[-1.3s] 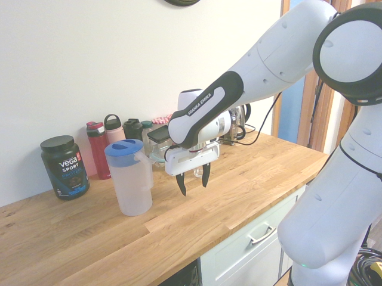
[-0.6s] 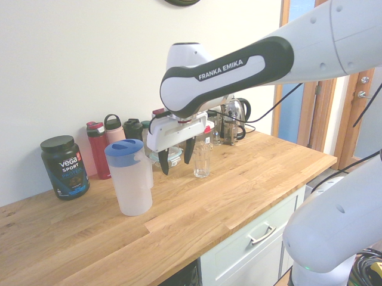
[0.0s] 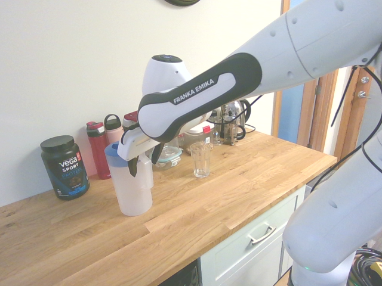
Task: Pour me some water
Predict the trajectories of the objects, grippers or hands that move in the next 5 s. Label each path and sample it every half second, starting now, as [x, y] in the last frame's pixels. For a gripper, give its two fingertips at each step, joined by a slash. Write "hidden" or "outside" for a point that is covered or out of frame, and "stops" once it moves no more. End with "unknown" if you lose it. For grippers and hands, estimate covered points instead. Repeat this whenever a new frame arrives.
translucent pitcher with blue lid: [130, 178] [130, 178] [130, 178] [127, 178] [139, 160] [160, 142] [206, 130] [208, 147] [218, 141] [232, 126] [237, 124]
robot gripper: [134, 176]/[154, 164] [134, 176]/[151, 165] [136, 174]/[149, 166] [138, 173]/[142, 170] [153, 152]/[157, 149] [176, 129]/[180, 127] [224, 115]/[225, 114] [222, 135]/[224, 134] [231, 127]/[233, 125] [244, 113]/[245, 112] [247, 113]/[249, 113]

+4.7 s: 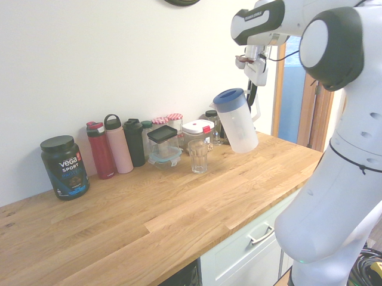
translucent pitcher with blue lid: [236, 120] [237, 125] [235, 131] [232, 131] [228, 131] [223, 126] [217, 120] [191, 117] [138, 139] [103, 171] [110, 176]
robot gripper: [248, 109]/[249, 107] [246, 115]/[249, 116] [240, 119]/[246, 117] [236, 119]/[241, 117] [232, 120]/[236, 118] [226, 112]/[230, 110] [221, 105]/[224, 103] [200, 99]/[202, 98] [153, 122]/[155, 120] [119, 157]/[122, 154] [123, 166]/[126, 163]

